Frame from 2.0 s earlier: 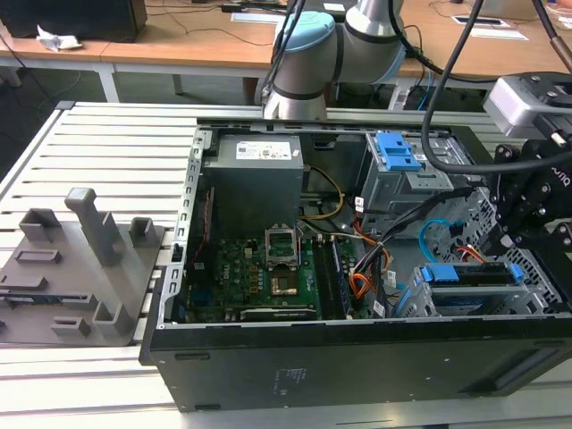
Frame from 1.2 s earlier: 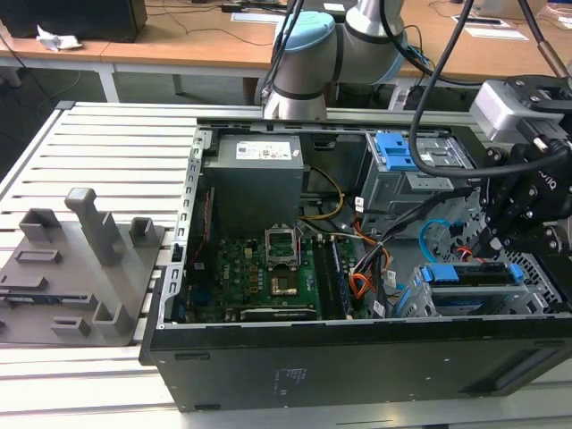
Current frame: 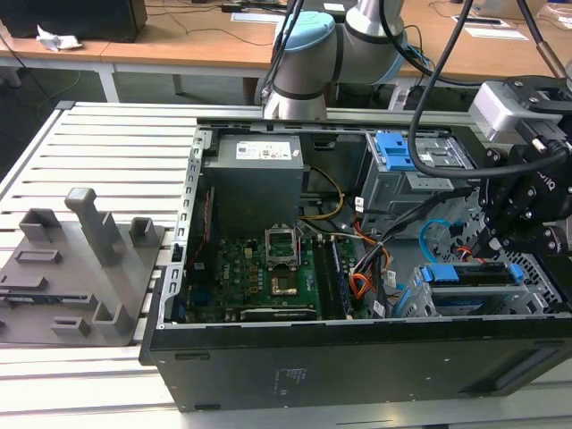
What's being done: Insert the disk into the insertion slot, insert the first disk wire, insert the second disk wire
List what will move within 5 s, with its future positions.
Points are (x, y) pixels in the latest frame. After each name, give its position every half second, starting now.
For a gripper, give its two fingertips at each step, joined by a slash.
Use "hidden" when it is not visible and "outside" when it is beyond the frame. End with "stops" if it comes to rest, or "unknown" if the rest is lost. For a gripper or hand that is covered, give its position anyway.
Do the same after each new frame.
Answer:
gripper: (479, 249)/(479, 250) (478, 248)/(480, 252) (473, 236)/(483, 257) (467, 225)/(477, 244) (462, 215)/(471, 233) (461, 213)/(470, 231) (460, 213)/(471, 231) (460, 213)/(471, 231) (459, 211)/(473, 233) (456, 208)/(473, 236) (453, 212)/(472, 239)

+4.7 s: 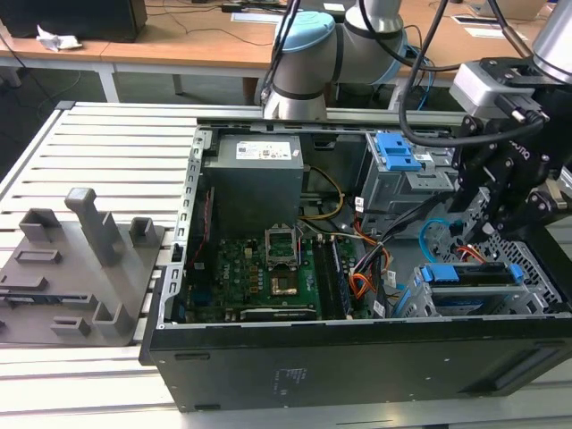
gripper: (455, 209)/(472, 237) (451, 213)/(470, 240) (443, 217)/(464, 244) (449, 226)/(457, 238) (451, 230)/(455, 235) (454, 236)/(457, 240) stops

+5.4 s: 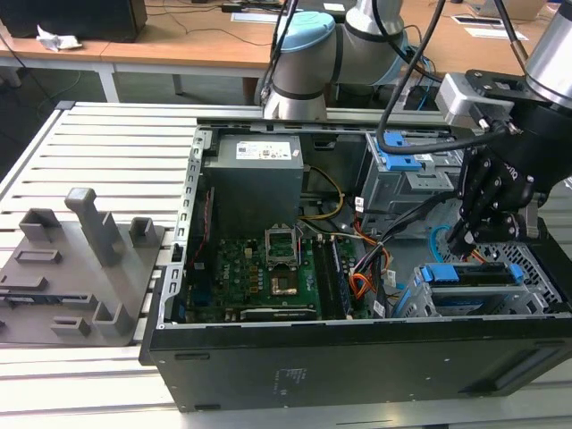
blue SATA cable with black connector: (444, 240) (447, 241) (449, 242) (451, 244) stops
gripper: (456, 241)/(458, 246) (458, 246)/(460, 251) (466, 252)/(468, 256) (468, 254)/(470, 259) (471, 255)/(473, 260) (472, 256)/(474, 261) (472, 258)/(474, 263) (472, 260)/(474, 265) (471, 262)/(473, 266) (470, 258)/(475, 269) (485, 237)/(488, 243)

